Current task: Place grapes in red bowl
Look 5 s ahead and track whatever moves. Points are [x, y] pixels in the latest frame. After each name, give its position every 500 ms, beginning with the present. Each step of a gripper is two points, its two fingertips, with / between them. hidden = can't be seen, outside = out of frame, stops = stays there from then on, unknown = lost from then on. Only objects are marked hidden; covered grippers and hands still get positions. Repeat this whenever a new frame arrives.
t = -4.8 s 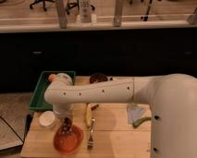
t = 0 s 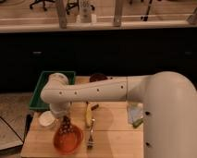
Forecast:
bunch of dark grapes: [66, 126] [66, 126] [66, 126] [66, 127] [65, 130] [66, 132] stops
robot's right gripper: [64, 123]/[63, 124] [64, 123]/[63, 124] [65, 123]/[63, 125] [70, 119]/[56, 131] [72, 117]/[52, 134] [73, 116]/[53, 133] [74, 115]/[54, 132] [75, 113]/[54, 129] stops

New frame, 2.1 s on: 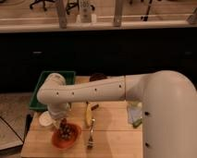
red bowl: [66, 136] [67, 139] stops
robot's right gripper: [72, 117]/[53, 134] [73, 116]/[53, 133] [74, 115]/[54, 132] [75, 113]/[54, 128] stops

